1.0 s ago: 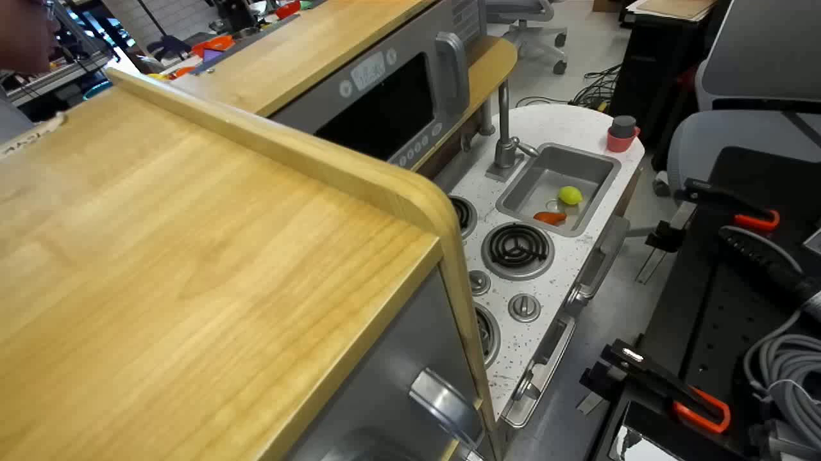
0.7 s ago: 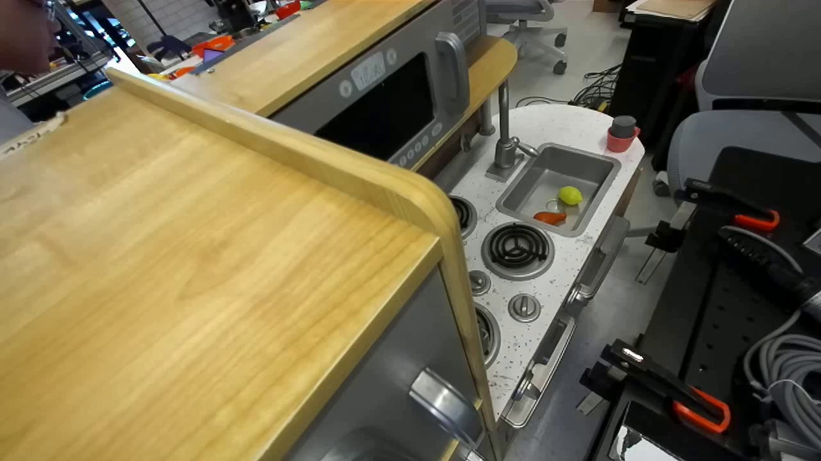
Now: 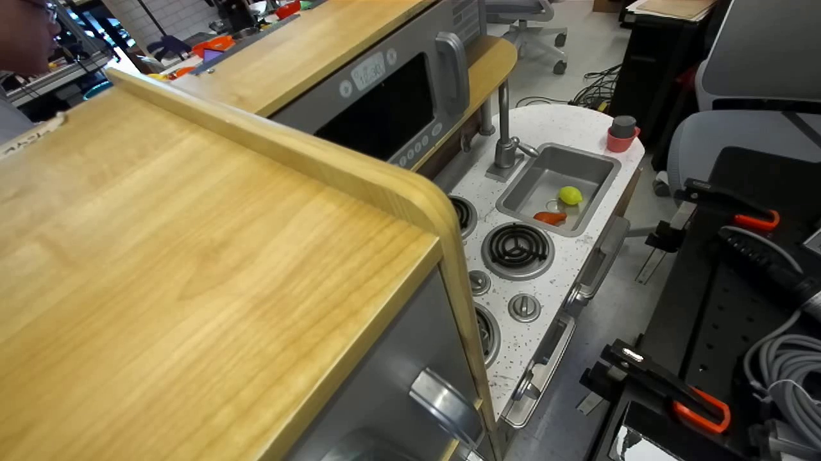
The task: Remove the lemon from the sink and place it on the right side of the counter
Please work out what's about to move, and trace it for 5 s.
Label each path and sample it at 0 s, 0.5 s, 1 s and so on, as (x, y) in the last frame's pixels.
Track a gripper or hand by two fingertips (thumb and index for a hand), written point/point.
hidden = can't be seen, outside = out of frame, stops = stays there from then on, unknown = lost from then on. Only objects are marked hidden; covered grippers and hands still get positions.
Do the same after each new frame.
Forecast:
gripper: outside outside outside outside outside outside outside outside (660, 77)/(635, 107) (633, 142)/(613, 170) (605, 160)/(587, 187)

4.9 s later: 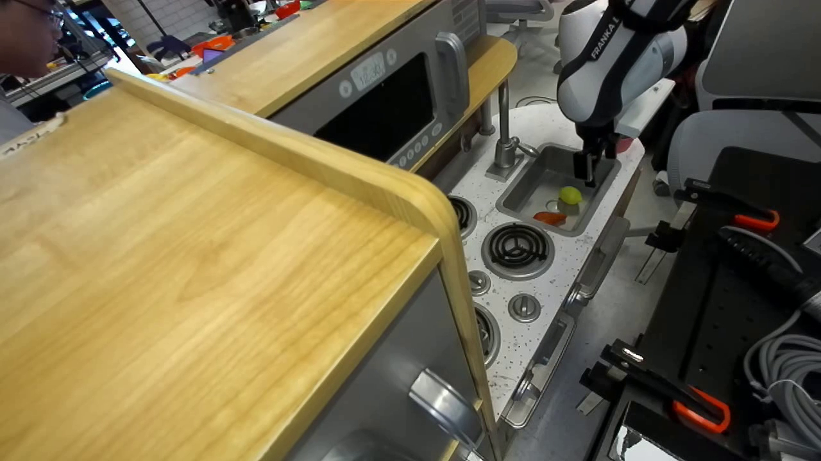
yellow lemon: (570, 196) (570, 196) hidden hidden (583, 162) (597, 111) (608, 78) (604, 88) (598, 100) (590, 117) (585, 125)
human hand on the right: outside outside outside outside outside outside outside (794, 4)/(786, 23) (783, 19)/(776, 39) (777, 29)/(771, 49) (802, 12)/(797, 33)
gripper: (611, 157)/(592, 184) (595, 168)/(579, 195) (593, 179)/(578, 205) (584, 190)/(575, 206) (588, 168)/(582, 180) (600, 107)/(592, 120) (619, 76)/(608, 87) (616, 89)/(604, 99) (608, 105)/(597, 114) (600, 124)/(590, 133) (600, 121)/(583, 137)

